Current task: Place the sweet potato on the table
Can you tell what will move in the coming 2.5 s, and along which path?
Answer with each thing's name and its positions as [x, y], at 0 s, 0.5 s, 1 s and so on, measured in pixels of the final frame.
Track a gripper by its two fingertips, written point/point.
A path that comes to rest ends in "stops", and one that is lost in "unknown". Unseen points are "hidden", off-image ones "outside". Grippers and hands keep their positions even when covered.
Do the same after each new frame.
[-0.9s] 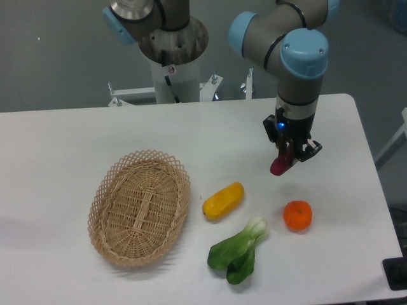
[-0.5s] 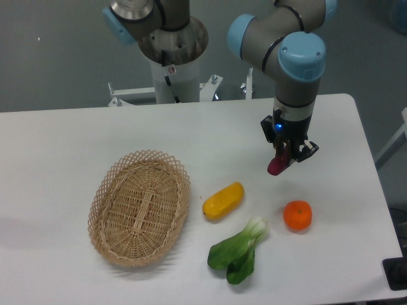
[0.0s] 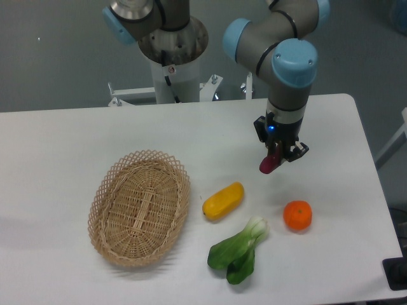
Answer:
gripper: [278, 160]/[275, 158] [275, 154]/[272, 151] [269, 159]/[267, 156] [282, 167]/[261, 145] [307, 168]/[279, 149] [330, 162]/[297, 144]

